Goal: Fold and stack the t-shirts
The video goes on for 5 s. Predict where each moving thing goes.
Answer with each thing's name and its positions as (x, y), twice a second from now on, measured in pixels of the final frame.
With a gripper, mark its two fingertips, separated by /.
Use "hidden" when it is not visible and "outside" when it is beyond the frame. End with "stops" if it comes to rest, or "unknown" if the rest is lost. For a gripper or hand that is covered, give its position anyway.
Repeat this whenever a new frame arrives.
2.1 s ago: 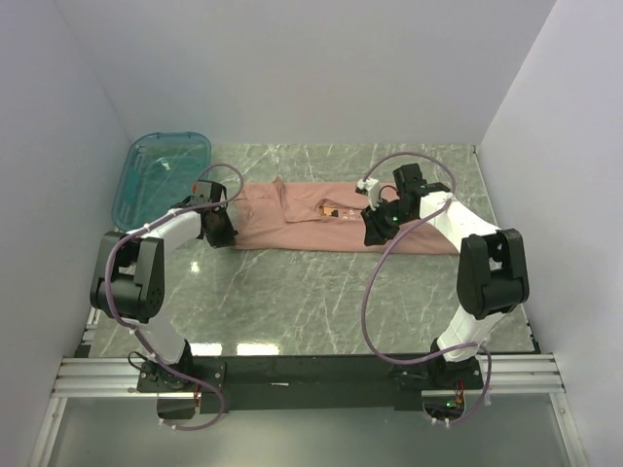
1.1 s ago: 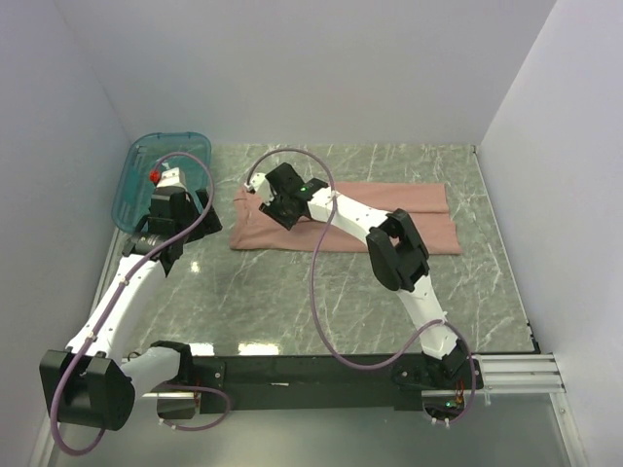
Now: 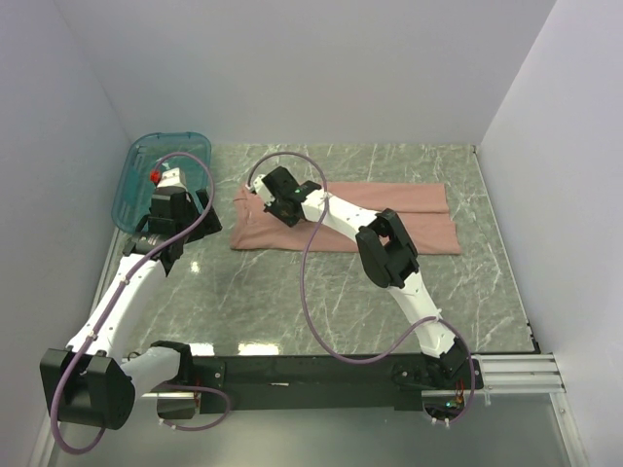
pink t-shirt: (345, 217) (345, 217) (345, 217) (345, 217) (345, 217) (345, 217) (345, 217) (345, 221) (347, 236) stops
robot's left gripper: (188, 229)/(217, 219) (188, 229)/(217, 219) (191, 232)/(220, 222) (213, 241)/(238, 232) (216, 243)/(241, 234) (217, 243)/(241, 234) (216, 243)/(241, 234) (218, 243)/(242, 234) (220, 243)/(244, 235) (231, 253)/(252, 243) (243, 267)/(256, 255)
robot's right gripper: (292, 219)/(292, 219) (312, 203)/(312, 203) (322, 189)/(333, 180) (351, 229)/(355, 215) (331, 252)/(333, 238) (335, 251)/(337, 238) (338, 247)/(338, 245) (341, 252)/(341, 252) (345, 280)/(345, 271) (372, 194)/(379, 187) (395, 228)/(402, 224)

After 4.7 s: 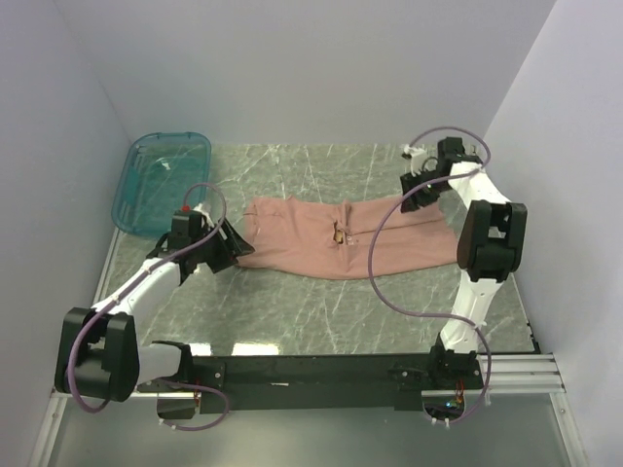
pink t-shirt: (347, 236) (347, 236) (346, 234) (344, 231) (343, 226) (341, 221) (341, 221) (341, 221) (341, 222) (344, 231) (352, 241)
robot's left gripper: (238, 260)/(253, 249) (241, 267)/(253, 255) (243, 256)/(246, 252) (238, 215)/(241, 213) (244, 191)/(247, 189) (250, 187)/(253, 184) (246, 195)/(255, 187) (245, 190)/(257, 180) (227, 196)/(243, 187) (233, 225)/(248, 216) (263, 239)/(277, 232)
robot's right gripper: (400, 211)/(408, 207) (393, 226)/(400, 222) (392, 224)/(399, 220) (394, 251)/(400, 243) (420, 214)/(430, 209) (414, 221)/(423, 219) (416, 224)/(425, 222) (422, 219)/(430, 216) (428, 225)/(429, 225) (440, 252)/(440, 252) (448, 278)/(448, 278)

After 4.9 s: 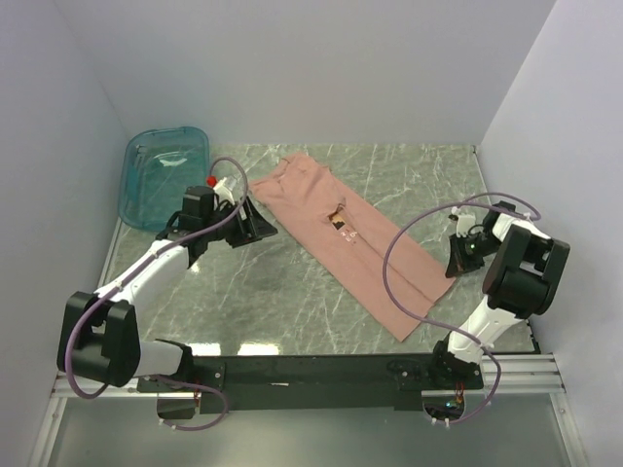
pink t-shirt: (351, 240) (353, 243) (354, 246) (354, 246) (354, 246) (354, 246) (354, 246) (354, 246) (358, 245) (363, 243) (368, 242)
robot's left gripper: (261, 237)/(276, 230) (264, 242)/(279, 235) (265, 244)/(280, 238) (263, 246)/(279, 239) (245, 243)/(261, 234) (246, 244)/(262, 235) (248, 245)/(263, 235) (248, 246)/(264, 236) (250, 248)/(265, 238) (262, 232)/(277, 221) (274, 191)/(285, 182)
robot's right gripper: (448, 276)/(448, 276) (448, 286)/(448, 286) (447, 291)/(447, 291) (440, 235)/(446, 233) (355, 168)/(362, 170) (351, 167)/(360, 171) (348, 183)/(356, 186) (344, 189)/(348, 191) (350, 189)/(350, 189) (374, 185)/(375, 186) (390, 180)/(398, 182)

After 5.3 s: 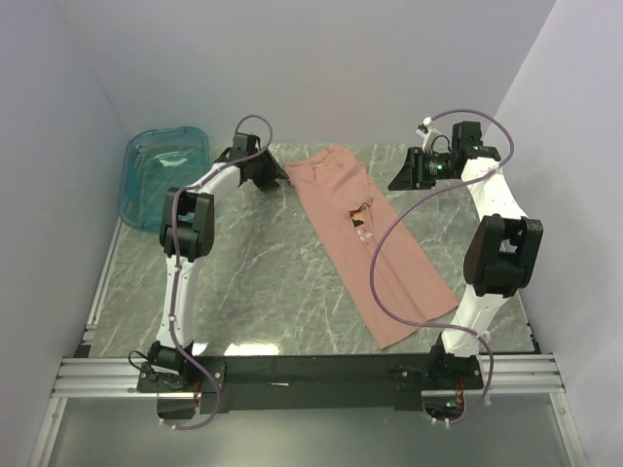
pink t-shirt: (368, 242) (368, 242) (363, 239) (353, 232) (348, 230) stops
robot's left gripper: (279, 185)/(288, 178) (284, 176)/(289, 171) (285, 171)/(285, 171) (262, 167)/(262, 166) (255, 164)/(261, 153) (247, 159)/(258, 150) (224, 184)/(253, 183) (297, 248)/(317, 272) (327, 295)/(343, 323) (342, 297)/(357, 323) (351, 300)/(365, 323)
robot's right gripper: (389, 188)/(396, 188) (395, 191)/(401, 191) (394, 192)/(399, 193) (385, 204)/(391, 204) (368, 226)/(375, 221) (373, 229)/(380, 224) (401, 221)/(418, 201) (391, 249)/(402, 223) (397, 262)/(408, 238) (400, 261)/(411, 237) (401, 261)/(413, 237)

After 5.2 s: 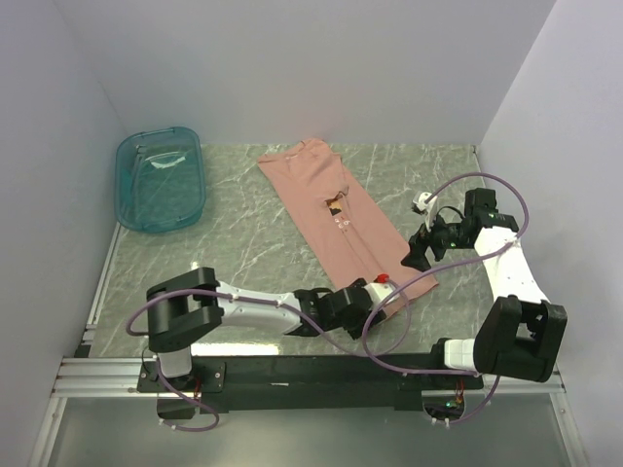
pink t-shirt: (348, 230) (348, 230) (348, 230) (348, 230) (345, 230) (343, 231) (341, 233) (342, 229) (338, 216) (333, 209) (332, 207)
robot's left gripper: (359, 304)/(370, 323) (373, 314)/(381, 329) (375, 316)/(379, 323) (371, 316)/(371, 316) (370, 325)/(370, 325) (368, 326)/(368, 326) (366, 329)/(366, 329) (354, 301)/(354, 301) (316, 226)/(316, 226) (310, 218)/(310, 218) (309, 215)/(309, 215)
robot's right gripper: (402, 261)/(414, 238) (402, 262)/(414, 241) (402, 263)/(414, 242) (413, 272)/(423, 248) (420, 312)/(418, 290) (418, 299)/(416, 285) (417, 299)/(417, 299) (404, 282)/(404, 282) (365, 213)/(365, 213) (359, 203)/(359, 203) (358, 198)/(359, 198)

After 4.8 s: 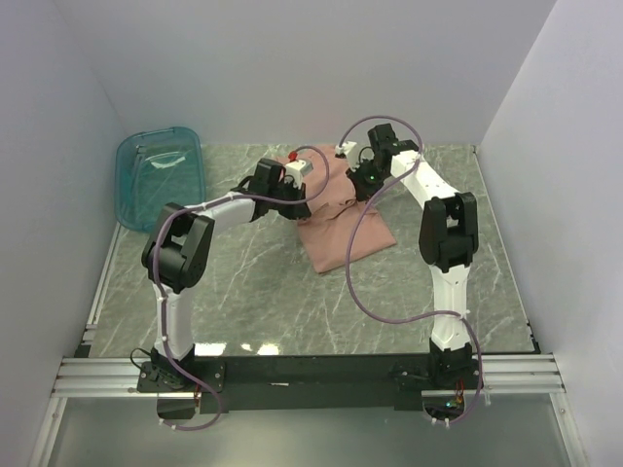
pink t-shirt: (332, 207) (332, 207) (332, 207) (332, 207) (331, 207) (330, 208) (328, 208) (327, 211) (343, 250) (343, 247) (335, 226)
robot's left gripper: (311, 215)/(311, 215) (293, 197)/(312, 203) (304, 203)/(320, 223) (321, 249)/(329, 273) (320, 250)/(327, 271) (322, 259)/(323, 262) (322, 261)/(323, 262) (323, 266)/(323, 267) (326, 318)/(326, 319) (316, 276)/(316, 277) (301, 203)/(301, 203)
robot's right gripper: (358, 199)/(358, 199) (355, 186)/(366, 178) (362, 211)/(366, 201) (377, 249)/(377, 230) (379, 248)/(378, 231) (379, 251)/(377, 235) (379, 252)/(378, 242) (377, 249)/(377, 249) (392, 310)/(392, 310) (376, 264)/(376, 264) (355, 197)/(355, 197)

